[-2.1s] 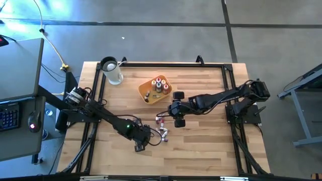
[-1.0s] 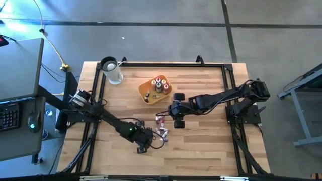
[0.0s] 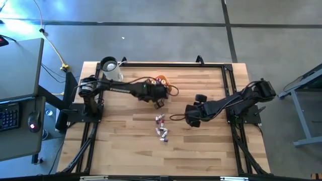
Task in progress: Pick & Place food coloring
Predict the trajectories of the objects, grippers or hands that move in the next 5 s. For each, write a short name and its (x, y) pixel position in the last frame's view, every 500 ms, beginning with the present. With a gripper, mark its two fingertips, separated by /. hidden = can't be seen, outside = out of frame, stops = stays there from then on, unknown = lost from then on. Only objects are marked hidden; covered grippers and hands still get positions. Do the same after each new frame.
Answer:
dark red food coloring bottle: (161, 116) (161, 116) (161, 116) (161, 116) (161, 115) (161, 116) (160, 114) (156, 108) (154, 92) stops
robot's left gripper: (155, 92)/(157, 94) (153, 90)/(155, 94) (138, 87)/(140, 89) (135, 96)/(136, 98) (135, 98)/(136, 100) stops
robot's right gripper: (192, 110)/(193, 107) (175, 117)/(175, 113) (167, 124)/(166, 118) (162, 120)/(161, 113) (164, 118)/(163, 112) (163, 118)/(162, 112) (163, 115)/(163, 112) (158, 109)/(158, 107) (159, 95)/(160, 91) (160, 123)/(159, 117) (163, 131)/(163, 125)

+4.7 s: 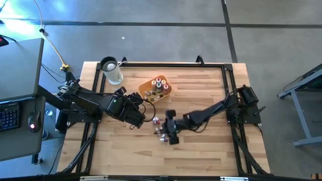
red food coloring bottle: (157, 121) (157, 121) (157, 120) (157, 118) (157, 115) stops
white-capped food coloring bottle: (164, 129) (163, 129) (159, 124) (156, 114) (152, 99) (152, 96) stops
robot's left gripper: (135, 99)/(136, 101) (137, 100)/(138, 102) (137, 100)/(138, 102) (137, 100)/(138, 102) (137, 98)/(138, 100) (133, 101)/(135, 103) (156, 132)/(156, 134) (155, 129)/(155, 132) (155, 126)/(155, 132) stops
robot's right gripper: (162, 131)/(162, 125) (164, 131)/(164, 125) (163, 128)/(163, 124) (154, 103)/(154, 100) (156, 96)/(156, 92) (162, 108)/(162, 101) (168, 139)/(167, 132) (164, 137)/(164, 130) (166, 134)/(166, 128) (165, 133)/(165, 130) (157, 117)/(158, 114)

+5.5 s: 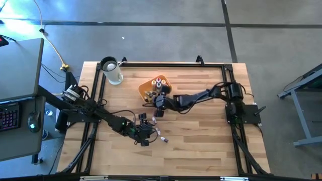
robot's left gripper: (155, 126)/(155, 131) (155, 126)/(155, 132) (155, 127)/(155, 133) (159, 128)/(157, 133) (159, 127)/(157, 132) (159, 128)/(158, 133) (161, 127)/(160, 129) (158, 97)/(159, 100) (155, 91)/(156, 94) (155, 93)/(157, 98) (159, 95)/(161, 101)
robot's right gripper: (153, 100)/(154, 97) (153, 98)/(155, 93) (167, 118)/(167, 112) (180, 126)/(180, 120) (184, 125)/(185, 119) (184, 125)/(185, 119) (184, 125)/(185, 119) (184, 125)/(185, 119) (184, 125)/(185, 119) (182, 126)/(183, 120) (173, 139)/(173, 133)

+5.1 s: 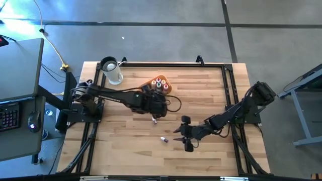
purple food coloring bottle: (154, 121) hidden hidden hidden hidden hidden (159, 119) (162, 118) (163, 118) (163, 118) hidden
violet food coloring bottle: (164, 140) (164, 140) (165, 138) hidden hidden hidden (151, 98) stops
robot's left gripper: (157, 93)/(159, 99) (145, 91)/(148, 97) (145, 94)/(148, 100) (145, 94)/(148, 100) (144, 94)/(148, 100) (144, 94)/(148, 101) (143, 97)/(146, 103) (152, 119)/(153, 124) (154, 120)/(155, 124) stops
robot's right gripper: (173, 139)/(173, 133) (165, 142)/(166, 136) (165, 139)/(166, 134) (166, 135)/(166, 133) (160, 102)/(161, 100) (154, 100)/(155, 95) (164, 115)/(163, 109) (168, 123)/(167, 118) (167, 117)/(166, 112) stops

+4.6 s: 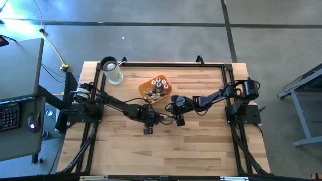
robot's left gripper: (152, 120)/(152, 124) (155, 118)/(155, 121) (155, 117)/(155, 118) (148, 130)/(148, 134) (145, 129)/(145, 137) (148, 128)/(147, 136) (151, 126)/(151, 133) (153, 121)/(152, 128) (157, 121)/(154, 127) (157, 123)/(153, 129) (156, 121)/(150, 124)

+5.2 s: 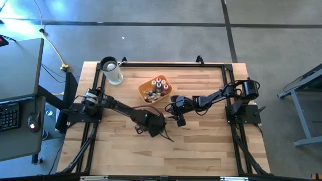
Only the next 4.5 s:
robot's left gripper: (156, 122)/(150, 125) (154, 122)/(151, 125) (154, 122)/(152, 126) (154, 122)/(153, 125) (155, 116)/(155, 118) (153, 94)/(153, 96) (155, 93)/(155, 97) (144, 89)/(144, 94) (132, 95)/(133, 100) (146, 109)/(147, 114)

